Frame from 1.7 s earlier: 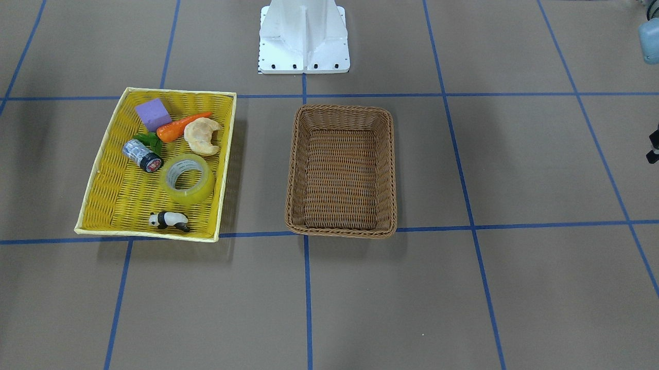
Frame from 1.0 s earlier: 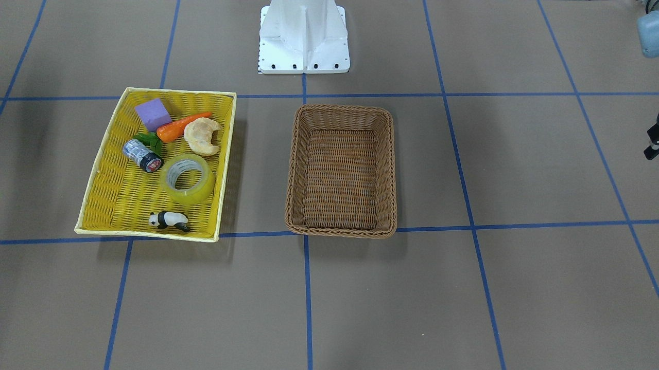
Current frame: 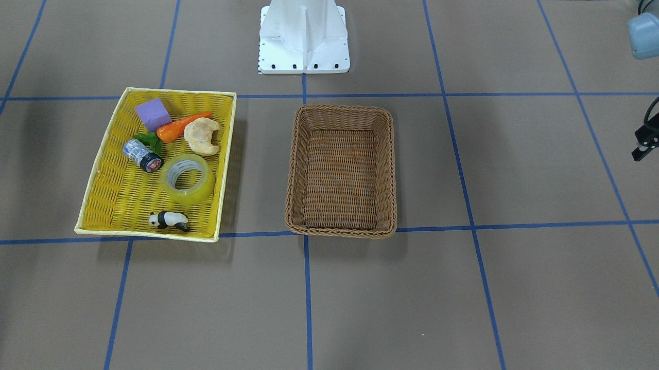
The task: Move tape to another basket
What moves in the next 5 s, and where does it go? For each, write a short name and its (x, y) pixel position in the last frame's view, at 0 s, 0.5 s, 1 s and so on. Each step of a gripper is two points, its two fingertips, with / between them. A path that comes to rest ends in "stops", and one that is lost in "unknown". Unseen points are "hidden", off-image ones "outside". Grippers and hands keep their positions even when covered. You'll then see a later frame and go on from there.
yellow tape roll: (187, 179) (187, 179) (187, 179) (187, 179) (187, 179) (189, 177) (194, 172) (199, 167) (218, 151) (250, 123) (283, 96)
robot's left gripper: outside/(636, 159) outside/(633, 157) outside/(631, 157) outside/(631, 156) outside/(631, 155) outside/(631, 155) outside/(631, 155) outside/(627, 157) (598, 166)/(565, 160) (480, 148)/(455, 138) (396, 109)/(376, 93)
robot's right gripper: outside outside (67, 170)/(26, 179) (160, 162)/(123, 172) (184, 161)/(150, 171) (188, 166)/(161, 174) (175, 173)/(166, 175) (172, 169)/(163, 171) (205, 154)/(197, 156) (244, 123)/(237, 126) (270, 102)/(265, 106)

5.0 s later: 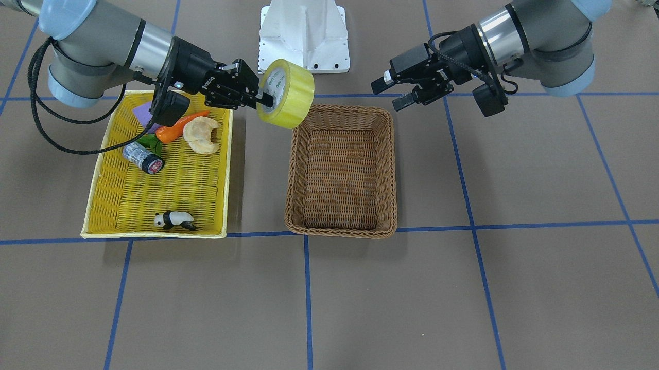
yellow tape roll: (285, 94) (301, 85) (316, 76) (320, 72) (324, 68) (328, 67) (332, 97) (337, 125) (346, 135) (356, 145) (361, 152)
robot's left gripper: (393, 107)/(374, 90) (360, 82)/(351, 60) (332, 64)/(329, 38) (328, 58)/(327, 29) (325, 57)/(325, 36) (323, 53)/(322, 46) (320, 74)/(319, 68) (327, 123)/(323, 120) (346, 144)/(340, 144) (349, 149)/(342, 150) (348, 152)/(341, 154)
robot's right gripper: (272, 101)/(267, 105) (289, 96)/(286, 100) (310, 82)/(308, 85) (316, 72)/(314, 75) (318, 68)/(316, 70) (318, 65)/(315, 71) (270, 73)/(270, 87) (188, 108)/(185, 127) (112, 157)/(99, 177) (33, 184)/(5, 202) outside

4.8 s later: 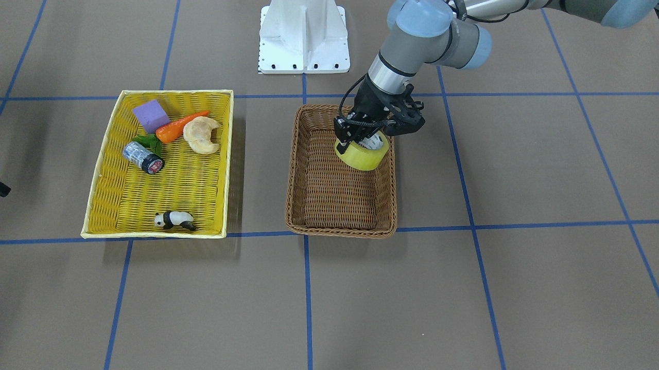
yellow tape roll: (361, 150) (361, 155) (358, 158) (354, 162) stops
robot's left gripper: (347, 150)/(340, 151) (347, 155)/(340, 157) (339, 162)/(333, 165) (338, 166)/(330, 169) (348, 153)/(320, 163) (413, 122)/(375, 125) (567, 143)/(519, 137) outside/(632, 162) outside/(655, 167) outside/(649, 168) outside/(649, 168)
robot's right gripper: (7, 191)/outside outside outside outside outside outside outside outside outside outside outside

